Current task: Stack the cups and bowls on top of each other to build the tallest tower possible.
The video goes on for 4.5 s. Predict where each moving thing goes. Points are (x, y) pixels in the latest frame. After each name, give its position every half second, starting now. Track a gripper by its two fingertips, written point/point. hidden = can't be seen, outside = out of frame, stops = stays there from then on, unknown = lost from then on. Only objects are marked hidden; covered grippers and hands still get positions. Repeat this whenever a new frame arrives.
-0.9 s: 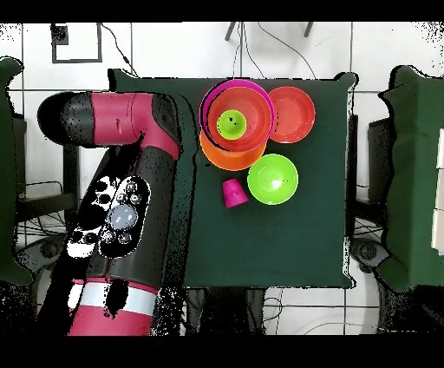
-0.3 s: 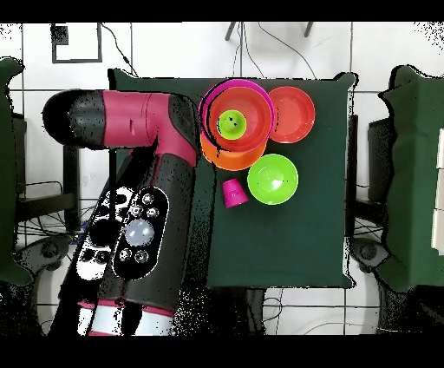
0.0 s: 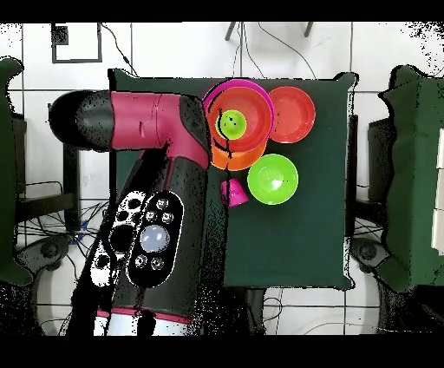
gripper: (161, 117)/(171, 131) (161, 112)/(172, 126) (155, 119)/(165, 133) (138, 135)/(148, 149) (143, 153)/(152, 166) (155, 171)/(163, 184) (149, 174)/(156, 187) (141, 171)/(147, 186) (141, 172)/(145, 186) (131, 175)/(133, 190)

